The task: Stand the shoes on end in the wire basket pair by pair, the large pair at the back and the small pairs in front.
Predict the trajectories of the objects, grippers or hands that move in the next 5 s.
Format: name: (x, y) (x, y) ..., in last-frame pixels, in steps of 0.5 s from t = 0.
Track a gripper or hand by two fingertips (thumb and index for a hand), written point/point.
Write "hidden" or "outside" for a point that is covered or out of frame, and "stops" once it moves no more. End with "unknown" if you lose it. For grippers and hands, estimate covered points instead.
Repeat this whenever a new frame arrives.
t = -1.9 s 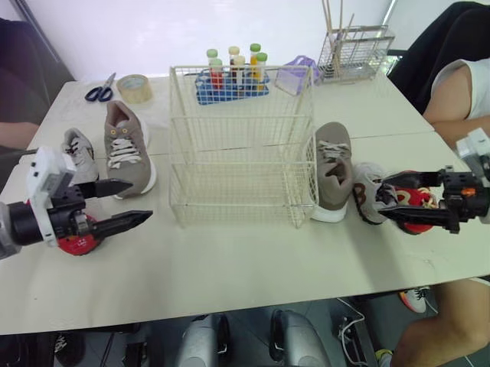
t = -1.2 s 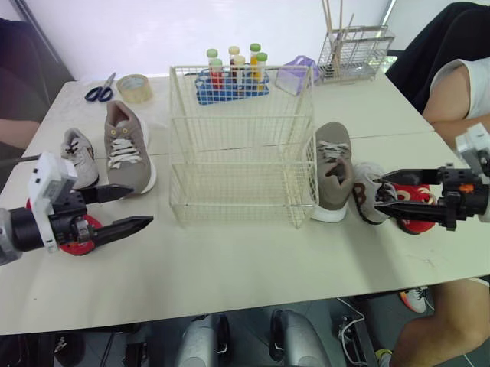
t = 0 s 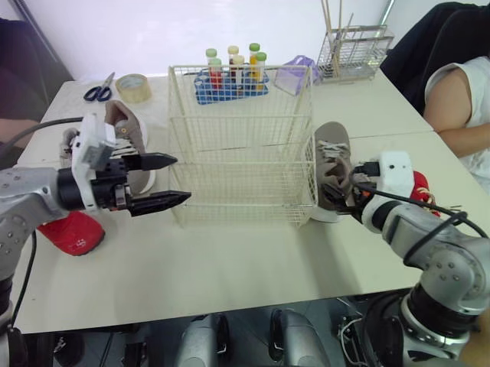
large grey sneaker: (332, 172) (330, 173) (329, 174) (360, 128) (343, 79) (313, 47) (289, 70) (266, 94) (248, 107) (249, 54) (256, 27)
small white sneaker: hidden hidden hidden (390, 183) (378, 183) (366, 182) stops
left gripper: (178, 159)/(191, 194) (180, 162)/(195, 196) (179, 161)/(196, 195) (186, 153)/(203, 188) (178, 119)/(194, 146) (169, 88)/(184, 106) (172, 95)/(185, 108) (175, 102)/(186, 109) (179, 106)/(189, 109) (169, 68)/(175, 65) (185, 42)/(194, 34)
right gripper: (351, 173)/(321, 186) (347, 179)/(321, 190) (343, 181)/(329, 186) (381, 133)/(371, 137) (381, 69)/(372, 75) (366, 21)/(358, 30) (340, 40)/(334, 53) (315, 59)/(310, 76) (294, 49)/(296, 93) outside (358, 32)/(349, 26)

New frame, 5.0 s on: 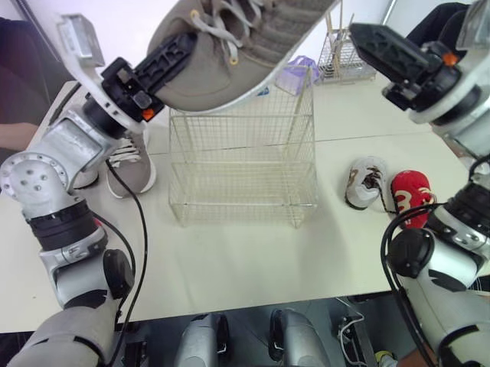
large grey sneaker: (256, 27) (259, 35) (262, 37) (265, 43) (267, 47) (276, 42) (296, 27) (297, 40) (291, 62) (285, 84) (285, 86)
left gripper: (185, 42)/(194, 34) (187, 60)/(195, 56) (190, 66)/(199, 62) (198, 71)/(207, 67) (202, 76)/(212, 73) (195, 99)/(204, 98) (173, 105)/(185, 105) (175, 110)/(191, 112) (179, 107)/(196, 109) (182, 105)/(200, 106) (183, 98)/(201, 100)
right gripper: (358, 32)/(349, 26) (346, 13)/(340, 7) (329, 2)/(321, 0) (304, 5)/(295, 0) (294, 7)/(285, 0) (305, 2)/(296, 0) outside (292, 23)/(283, 31) (286, 55)/(278, 66) (279, 86)/(273, 101) (280, 88)/(274, 102)

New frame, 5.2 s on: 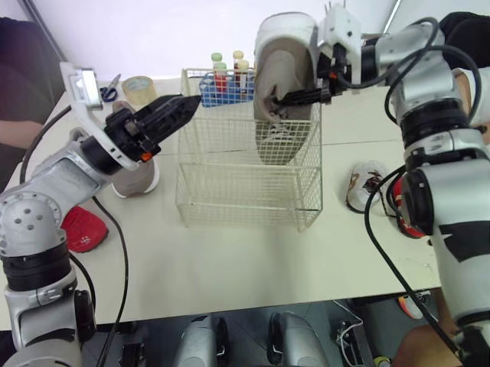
large grey sneaker: (286, 86) (282, 92) (279, 91) (283, 92) (284, 92) (284, 92) (284, 83) (283, 75) (285, 78) (287, 82) (285, 83)
left gripper: (184, 95)/(201, 97) (190, 98)/(209, 101) (193, 96)/(212, 98) (190, 98)/(209, 101) (201, 95)/(218, 96) (214, 99)/(234, 101) (219, 99)/(237, 102) (222, 100)/(240, 102) (222, 100)/(240, 104) (222, 100)/(240, 104) (194, 85)/(214, 89)
right gripper: (280, 89)/(275, 102) (302, 86)/(291, 131) (325, 27)/(308, 73) (339, 13)/(307, 40) (334, 51)/(294, 67) (316, 81)/(292, 87) (304, 83)/(291, 87) (297, 77)/(286, 82) (298, 79)/(286, 85) (308, 78)/(291, 86) (336, 80)/(317, 103)

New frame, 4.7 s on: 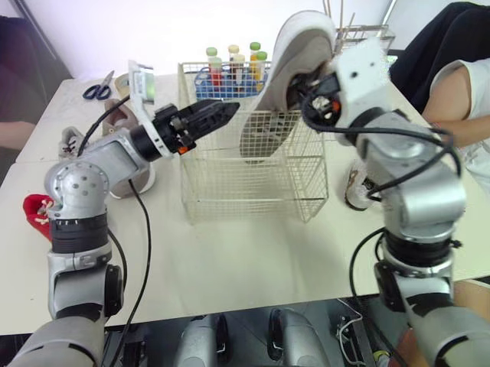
large grey sneaker: (288, 83) (283, 83) (290, 83) (290, 81) (292, 82) (291, 82) (291, 82) (295, 81) (299, 83) stops
large grey sneaker: (129, 150) (129, 150) (129, 150) (126, 148) (127, 147) (122, 146) (118, 122) (122, 19) (188, 19) (232, 34) (241, 42)
small red sneaker: hidden (414, 201) (416, 203) (416, 203) (416, 203) (416, 203) (417, 203) (420, 205) stops
white wire basket: (253, 142) (248, 142) (256, 141) (254, 139) (256, 139) (255, 139) (255, 139) (258, 138) (262, 140) stops
left gripper: (222, 100)/(240, 104) (175, 76)/(197, 80) (94, 77)/(84, 90) (96, 112)/(109, 109) (96, 122)/(116, 119) (92, 124)/(108, 122) (90, 125)/(101, 125) outside outside (198, 0)/(212, 0) (201, 0)/(216, 0)
right gripper: (314, 75)/(293, 86) (351, 84)/(332, 115) (313, 62)/(308, 99) (317, 69)/(307, 105) (321, 70)/(308, 107) (322, 70)/(306, 107) (319, 73)/(303, 110) (304, 82)/(292, 117) (311, 84)/(299, 118) (321, 86)/(305, 122) (328, 89)/(310, 125)

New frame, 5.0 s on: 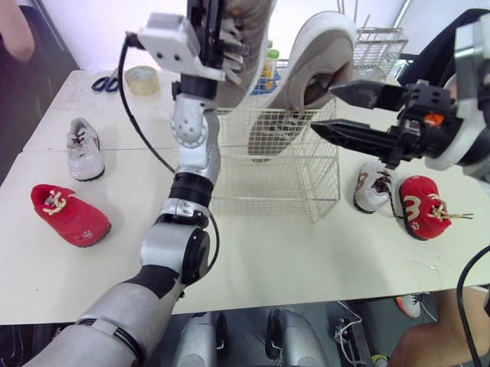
large grey sneaker: (302, 83) (299, 86) (296, 89) (294, 93) (295, 95) (295, 95) (295, 94) (297, 93) (298, 92) (294, 91) (291, 91)
large grey sneaker: (241, 42) (240, 57) (241, 68) (241, 80) (240, 84) (239, 85) (239, 84) (240, 82) (240, 80) (236, 80) (233, 80)
white wire basket: (265, 140) (262, 141) (261, 144) (259, 146) (259, 148) (258, 149) (258, 149) (259, 148) (259, 146) (255, 146) (252, 146)
left gripper: (201, 0)/(216, 0) (207, 11)/(220, 17) (197, 39)/(222, 43) (186, 66)/(224, 68) (180, 76)/(220, 76) (169, 86)/(203, 89) (125, 97)/(144, 104) (80, 104)/(86, 110) (122, 104)/(138, 113) (174, 113)/(186, 139) (199, 126)/(209, 156)
right gripper: (328, 89)/(310, 125) (325, 95)/(308, 131) (321, 95)/(305, 130) (318, 95)/(303, 130) (315, 96)/(300, 132) (310, 97)/(297, 132) (305, 97)/(300, 136) (303, 106)/(306, 149) (330, 141)/(320, 170) (370, 165)/(350, 180) (373, 183)/(352, 193)

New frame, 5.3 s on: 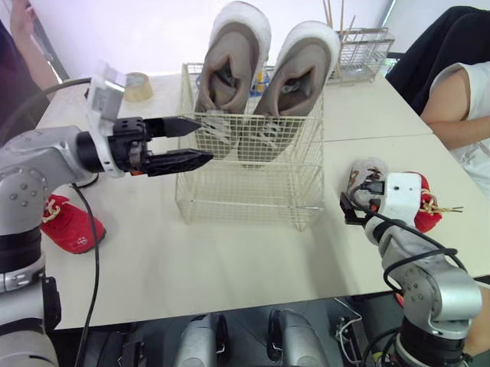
small white sneaker: (367, 184) (367, 182) (364, 177) (390, 105) (368, 43) (306, 64) (257, 140) (253, 147) (259, 131) (273, 73) (285, 69)
left gripper: (202, 125)/(214, 156) (203, 121)/(218, 151) (204, 118)/(222, 148) (205, 113)/(221, 140) (209, 93)/(219, 111) (207, 94)/(215, 104) (201, 118)/(215, 124) (207, 131)/(222, 135) (210, 122)/(225, 123) (216, 77)/(231, 75) (227, 80)/(243, 77)
right gripper: (370, 187)/(342, 196) (367, 182)/(342, 187) (364, 182)/(354, 184) (408, 117)/(396, 124) (405, 51)/(393, 62) (355, 56)/(346, 73) (305, 122)/(305, 141) (306, 113)/(307, 141) (333, 61)/(339, 121) (346, 88)/(354, 93) (322, 89)/(326, 50)
hand on the left: outside outside outside outside outside outside (6, 97)/(21, 107) (14, 95)/(36, 106) (17, 97)/(45, 107) (23, 96)/(51, 107) (22, 96)/(51, 106)
hand on the right: (15, 11)/(26, 2) (6, 24)/(3, 9) (11, 31)/(12, 21) (11, 33)/(12, 23) (13, 37)/(14, 25) (15, 41)/(17, 30) (19, 44)/(20, 32) (20, 44)/(22, 31) stops

